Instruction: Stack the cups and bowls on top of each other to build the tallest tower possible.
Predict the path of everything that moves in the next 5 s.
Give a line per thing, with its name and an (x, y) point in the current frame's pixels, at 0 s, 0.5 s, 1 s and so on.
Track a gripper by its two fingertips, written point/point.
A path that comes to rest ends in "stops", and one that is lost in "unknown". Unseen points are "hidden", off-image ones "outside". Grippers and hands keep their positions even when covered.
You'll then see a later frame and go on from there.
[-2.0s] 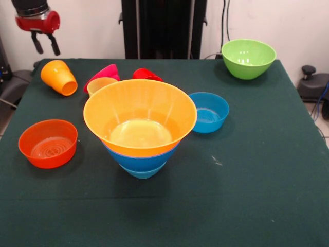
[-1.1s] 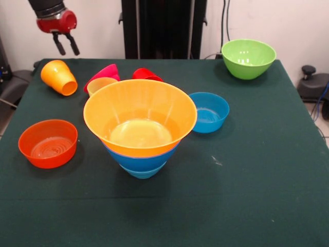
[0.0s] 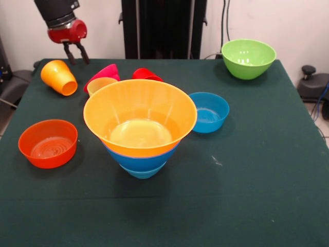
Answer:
orange plastic cup: (59, 77) (59, 77) (59, 77) (59, 77) (59, 79) (60, 79) (60, 79) (54, 78) (45, 77) stops
gripper: (88, 64)/(78, 65) (78, 61)/(68, 61) (65, 58)/(55, 57) (60, 63)/(50, 62) (63, 64)/(53, 63) (69, 67)/(59, 66) (70, 67)/(59, 66) (67, 67)/(61, 67) (61, 69)/(61, 69) (60, 70)/(60, 70) (57, 68)/(57, 68)

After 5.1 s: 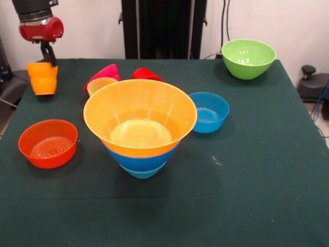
orange plastic cup: (43, 78) (34, 75) (35, 72) (48, 60) (71, 33) (96, 28) (114, 35) (119, 47) (112, 62) (115, 72) (129, 84)
gripper: (57, 68)/(57, 68) (47, 62)/(47, 62) (49, 59)/(49, 59) (61, 48)/(61, 48) (82, 24)/(82, 24) (110, 14)/(110, 14) (128, 19)/(128, 19) (135, 33)/(135, 33) (129, 49)/(129, 49) (130, 61)/(130, 61) (143, 71)/(143, 71)

